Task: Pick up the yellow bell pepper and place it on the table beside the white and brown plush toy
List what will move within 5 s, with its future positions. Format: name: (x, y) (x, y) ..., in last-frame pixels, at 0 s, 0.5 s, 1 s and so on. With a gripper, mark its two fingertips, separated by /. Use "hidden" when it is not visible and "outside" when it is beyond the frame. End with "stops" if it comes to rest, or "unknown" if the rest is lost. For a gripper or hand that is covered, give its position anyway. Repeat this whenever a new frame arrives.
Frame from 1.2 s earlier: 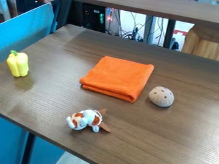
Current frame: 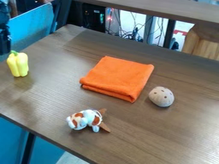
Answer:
yellow bell pepper: (18, 64) (18, 64) (19, 64) (22, 59) (27, 53) (41, 62) (50, 85) (51, 95) stops
black robot gripper: (4, 54)/(0, 48) (15, 60)/(3, 55) (15, 59)/(7, 56) (14, 54)/(12, 51) (17, 48)/(15, 45) (31, 56)/(29, 53) (41, 78)/(39, 74) (41, 86)/(38, 82) (43, 82)/(37, 76) (42, 57)/(31, 48) (53, 50)/(41, 42)

